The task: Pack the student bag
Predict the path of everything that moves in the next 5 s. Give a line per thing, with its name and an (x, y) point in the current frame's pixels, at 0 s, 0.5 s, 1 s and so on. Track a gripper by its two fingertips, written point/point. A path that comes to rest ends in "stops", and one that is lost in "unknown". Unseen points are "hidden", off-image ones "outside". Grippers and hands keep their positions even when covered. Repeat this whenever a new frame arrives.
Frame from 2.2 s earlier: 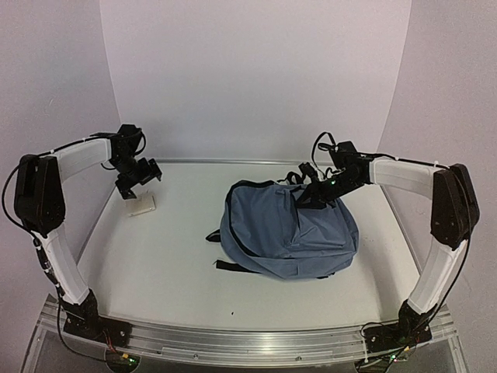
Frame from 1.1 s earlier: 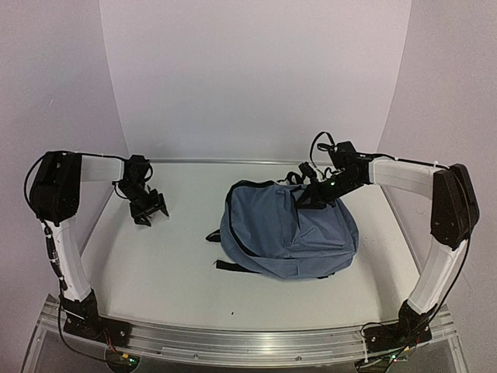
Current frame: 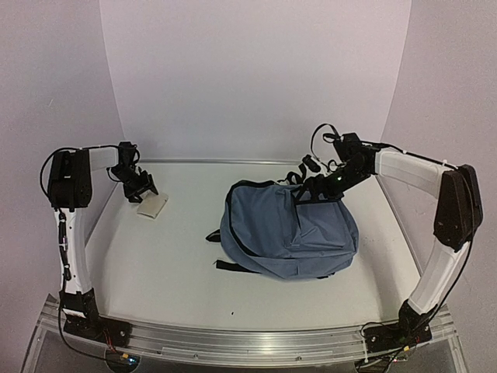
beige wallet: (152, 204) (175, 186) (198, 167) (249, 146) (258, 140) (260, 133) (279, 132) (294, 155) (293, 151) (291, 152) (290, 156)
robot's left gripper: (144, 202)/(157, 194) (163, 205)/(163, 205) (180, 152)/(180, 152) (243, 127)/(243, 127) (253, 119)/(253, 118) (254, 113)/(254, 113) (241, 133)/(250, 110) (233, 151)/(245, 125) (260, 168)/(268, 146) (274, 170)/(278, 151) (276, 161)/(278, 152)
robot's right gripper: (296, 202)/(312, 201) (297, 189)/(313, 186) (287, 159)/(299, 160) (267, 149)/(273, 153) (266, 140)/(270, 145) (270, 134)/(270, 135) (286, 132)/(287, 132) (306, 158)/(306, 157) (303, 150)/(304, 149) (301, 154)/(302, 152) (300, 157)/(300, 156)

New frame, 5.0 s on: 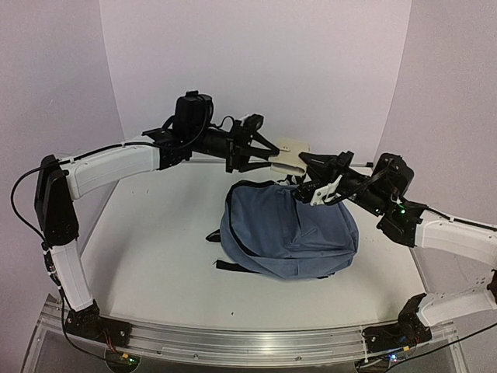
beige wallet: (290, 156) (273, 165) (257, 175) (242, 184) (254, 197) (271, 211) (270, 214) (280, 212) (291, 211) (294, 209) hidden
robot's left gripper: (276, 161)/(278, 152) (267, 164)/(267, 163) (235, 182)/(235, 182) (233, 188)/(234, 188) (249, 206)/(250, 205) (263, 212)/(263, 212) (260, 218)/(260, 217) (273, 213)/(274, 212) (283, 212)/(283, 211) (286, 209)/(286, 209) (302, 215)/(303, 214)
robot's right gripper: (300, 157)/(300, 156) (299, 162)/(314, 129) (280, 203)/(295, 188) (293, 217)/(306, 211) (300, 199)/(300, 199) (289, 204)/(303, 200) (298, 209)/(298, 209) (298, 203)/(298, 203) (296, 205)/(296, 205) (292, 204)/(292, 204) (287, 198)/(287, 198)

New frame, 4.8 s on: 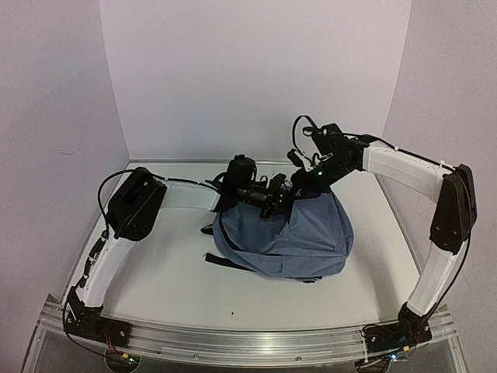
blue-grey backpack: (283, 231) (280, 232) (280, 233) (280, 233) (279, 233) (274, 234) (273, 234) (273, 233) (271, 233) (264, 235) (249, 237)
robot's left gripper: (298, 208)/(299, 208) (289, 224)/(296, 218) (273, 219)/(281, 216) (281, 232)/(291, 230) (284, 236)/(284, 236) (269, 214)/(269, 214) (272, 215)/(272, 215) (236, 213)/(254, 208) (203, 267)/(221, 260) (209, 226)/(218, 218) (200, 186)/(211, 177)
robot's right gripper: (289, 198)/(289, 198) (287, 207)/(287, 207) (295, 218)/(295, 218) (300, 221)/(300, 221) (299, 221)/(300, 221) (298, 217)/(298, 217) (277, 208)/(278, 209) (293, 173)/(308, 178) (299, 213)/(312, 211) (300, 233)/(310, 234) (259, 242)/(270, 240)

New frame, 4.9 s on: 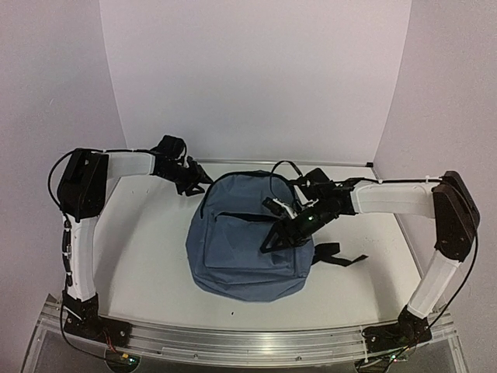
robot's left gripper: (204, 191)/(212, 183) (180, 165)/(201, 153) (191, 182)/(215, 172) (244, 218)/(256, 215) (262, 223)/(271, 221) (269, 225)/(276, 223) (272, 224)/(272, 224) (263, 230)/(271, 229) (262, 227)/(274, 224) (268, 225)/(280, 223) (269, 230)/(274, 230)
robot's right gripper: (262, 249)/(274, 248) (290, 182)/(305, 179) (297, 203)/(312, 198) (288, 220)/(301, 220) (285, 225)/(297, 228) (284, 225)/(295, 228) (286, 225)/(294, 227) (289, 226)/(290, 226) stops

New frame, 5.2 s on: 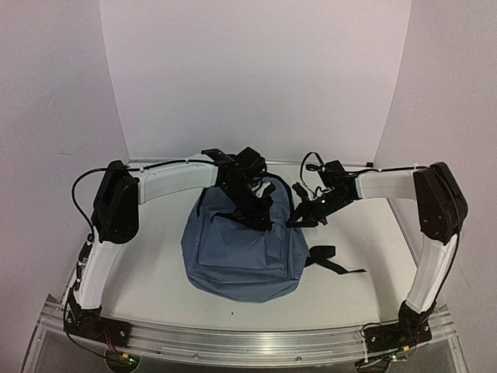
robot's left gripper: (270, 230)/(270, 230) (261, 229)/(261, 229) (260, 226)/(260, 226) (250, 219)/(250, 219) (224, 222)/(224, 222) (206, 218)/(206, 218) (181, 236)/(198, 227) (187, 275)/(203, 266) (201, 233)/(210, 227) (194, 192)/(207, 182) (179, 260)/(194, 248)
robot's right gripper: (288, 225)/(288, 225) (288, 225)/(289, 225) (288, 223)/(288, 223) (290, 224)/(290, 224) (297, 224)/(298, 224) (299, 222)/(299, 222) (294, 201)/(309, 198) (275, 178)/(291, 176) (295, 215)/(307, 213) (292, 220)/(302, 211) (276, 177)/(288, 172)

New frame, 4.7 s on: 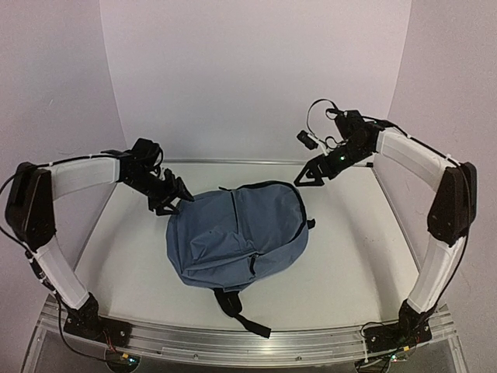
blue-grey backpack: (236, 235) (240, 229) (243, 222) (245, 218) (246, 218) (246, 218) (249, 216) (252, 203) (255, 190) (245, 229) (244, 232)
robot's left gripper: (180, 213)/(194, 201) (183, 261)/(197, 250) (200, 197)/(211, 187) (178, 210)/(191, 199) (180, 232)/(192, 221) (189, 225)/(201, 213) (197, 220)/(202, 216) (206, 179)/(206, 179) (207, 166)/(207, 166) (199, 217)/(199, 217) (181, 210)/(203, 195)
robot's right gripper: (295, 185)/(306, 177) (277, 194)/(288, 190) (295, 232)/(305, 228) (299, 196)/(310, 197) (286, 197)/(297, 199) (285, 184)/(299, 185) (285, 196)/(293, 197) (292, 179)/(292, 179) (304, 148)/(304, 148) (289, 216)/(290, 216) (294, 197)/(310, 198)

